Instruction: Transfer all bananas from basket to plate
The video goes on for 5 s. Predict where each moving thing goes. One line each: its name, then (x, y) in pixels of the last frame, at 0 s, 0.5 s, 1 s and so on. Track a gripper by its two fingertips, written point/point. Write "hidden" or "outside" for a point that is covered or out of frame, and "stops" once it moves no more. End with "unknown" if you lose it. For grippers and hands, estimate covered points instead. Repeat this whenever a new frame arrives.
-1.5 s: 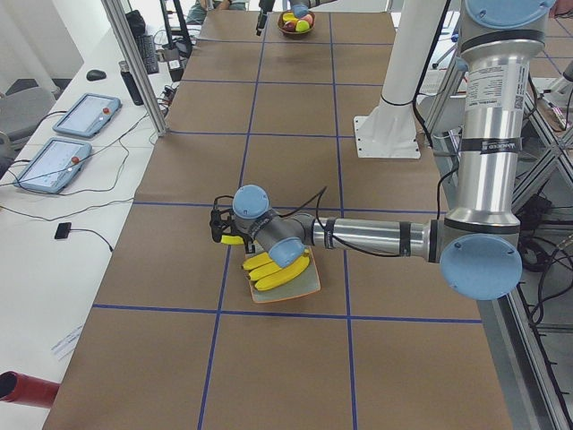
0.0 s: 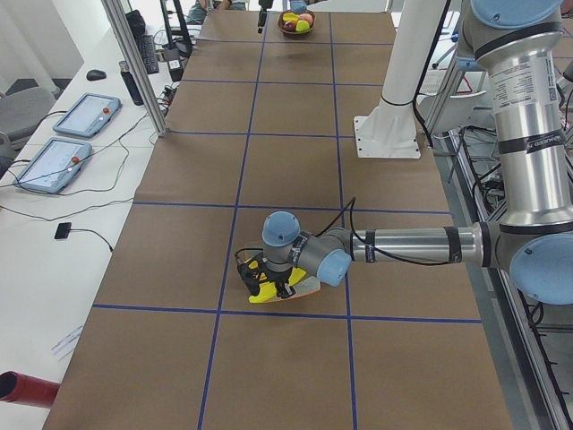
yellow banana: (279, 286) (284, 284) (288, 283) (291, 282) stops
robot's left gripper: (280, 294)/(274, 284) (286, 295)/(280, 285) (290, 293)/(284, 283) (291, 291)/(285, 282) (291, 291)/(285, 282) (292, 293)/(282, 277) (292, 286)/(278, 264) (281, 263)/(273, 239) (261, 264)/(263, 238) (233, 265)/(240, 239) (233, 269)/(236, 240)
robot's right gripper: (260, 33)/(259, 28) (260, 33)/(260, 28) (258, 29)/(259, 24) (257, 29)/(258, 23) (257, 29)/(258, 23) (257, 29)/(258, 23) (257, 27)/(258, 22) (256, 19)/(258, 13) (259, 12)/(260, 6) (264, 14)/(266, 7) (266, 15)/(268, 9)

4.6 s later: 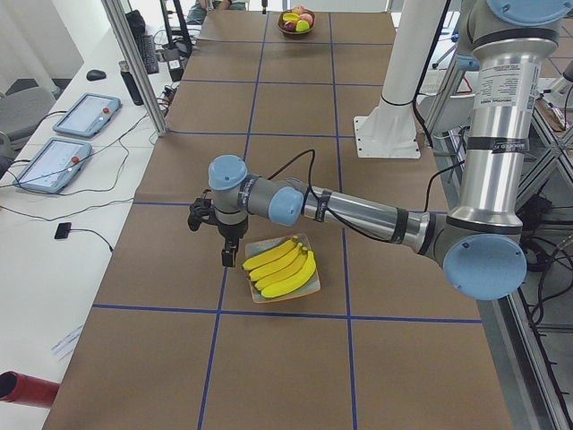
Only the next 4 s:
robot's left gripper: (231, 266)/(237, 239) (233, 274)/(235, 244) (232, 281)/(234, 250) (232, 280)/(233, 250) (229, 284)/(231, 254) stops

